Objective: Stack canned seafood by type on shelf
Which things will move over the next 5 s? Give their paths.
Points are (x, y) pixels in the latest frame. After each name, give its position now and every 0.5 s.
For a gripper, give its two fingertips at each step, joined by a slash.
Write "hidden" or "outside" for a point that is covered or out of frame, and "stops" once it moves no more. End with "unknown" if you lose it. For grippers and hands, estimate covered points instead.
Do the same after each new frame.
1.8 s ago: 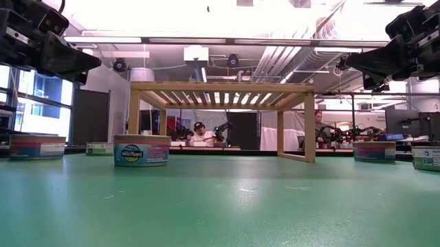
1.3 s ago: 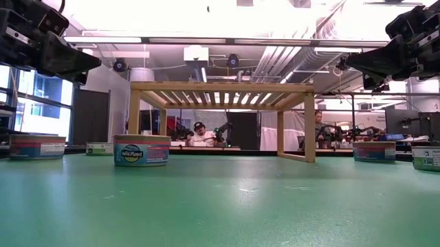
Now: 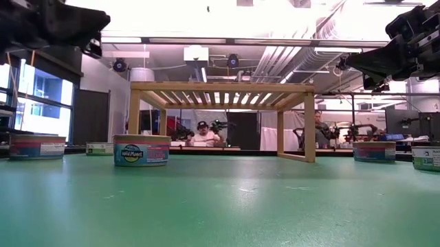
blue and pink salmon can: (142, 150) (142, 150) (142, 150) (142, 150) (142, 150) (142, 150) (146, 150) (156, 150) (161, 150) (163, 150) (168, 151)
robot's left gripper: (110, 19)/(106, 17) (140, 37)/(121, 23) (179, 44)/(169, 26) (187, 76)/(186, 64) (170, 106)/(174, 92) (133, 128)/(125, 129) (125, 142)/(126, 146) (134, 145)/(137, 147) (151, 130)/(154, 132) (173, 136)/(172, 138) (186, 142)/(186, 149)

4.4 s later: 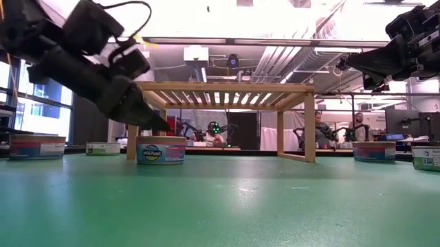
robot's left gripper: (169, 130)/(170, 131) (184, 143)/(185, 151) (195, 122)/(187, 127) (183, 131)/(176, 143) (160, 123)/(154, 127) (169, 141)/(162, 140) (175, 105)/(177, 102) (162, 91)/(163, 74) (164, 118)/(150, 97) (169, 98)/(165, 93) (128, 80)/(126, 67)
robot's right gripper: (347, 64)/(347, 64) (347, 64)/(347, 64) (347, 64)/(347, 64) (347, 64)/(347, 64) (347, 64)/(347, 64) (347, 64)/(347, 64) (347, 64)/(347, 64) (347, 63)/(347, 63) (348, 51)/(348, 51) (352, 31)/(349, 34) (308, 44)/(301, 52)

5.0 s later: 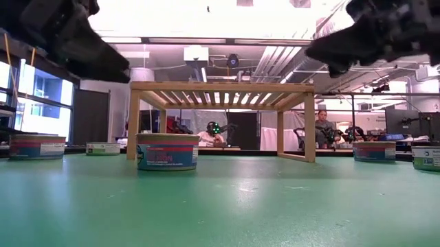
blue and pink salmon can: (167, 152) (167, 152) (167, 152) (164, 147) (160, 142) (157, 138) (181, 142) (190, 14) (169, 39) (168, 77) (172, 85)
robot's left gripper: (128, 80)/(126, 67) (122, 90)/(117, 75) (119, 132)/(113, 129) (149, 152)/(143, 158) (161, 155)/(148, 160) (149, 148)/(137, 151) (126, 137)/(116, 140) (114, 104)/(106, 98) (114, 101)/(108, 95) stops
robot's right gripper: (308, 44)/(301, 52) (230, 89)/(227, 104) (190, 159)/(198, 161) (149, 164)/(161, 163) (140, 160)/(151, 161) (146, 152)/(160, 160) (171, 158)/(187, 160) (177, 1)/(187, 30) (157, 42)/(172, 54) (158, 80)/(174, 87) (163, 89)/(179, 97)

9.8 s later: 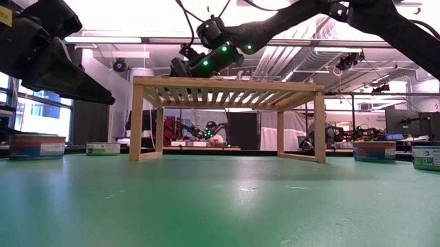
robot's left gripper: (114, 100)/(109, 96) (114, 100)/(109, 96) (114, 100)/(109, 96) (114, 101)/(109, 97) (113, 103)/(107, 97) (107, 112)/(91, 103) (113, 104)/(106, 97) (115, 100)/(106, 99) (114, 101)/(103, 102) stops

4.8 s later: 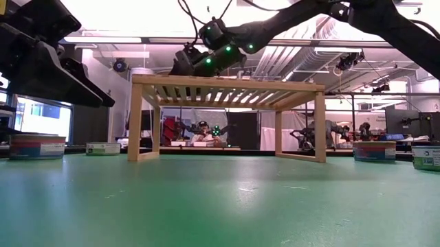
blue and pink salmon can: (170, 82) (172, 82) (173, 82) (173, 82) (170, 81) (171, 74) (182, 44) (201, 16) (239, 18) (260, 16) (265, 11)
robot's left gripper: (113, 103)/(100, 103) (113, 103)/(100, 103) (115, 101)/(103, 101) (112, 105)/(96, 105) (112, 105)/(96, 106) (112, 105)/(97, 105) (112, 105)/(96, 104) (112, 105)/(95, 104) (113, 104)/(95, 105) (138, 53)/(119, 42) outside
robot's right gripper: (162, 87)/(176, 98) (165, 92)/(178, 100) (165, 91)/(177, 100) (162, 87)/(174, 98) (159, 87)/(172, 97) (165, 76)/(178, 81) (178, 70)/(190, 75) (209, 33)/(205, 38) (232, 22)/(235, 40) outside/(250, 37) outside/(250, 29)

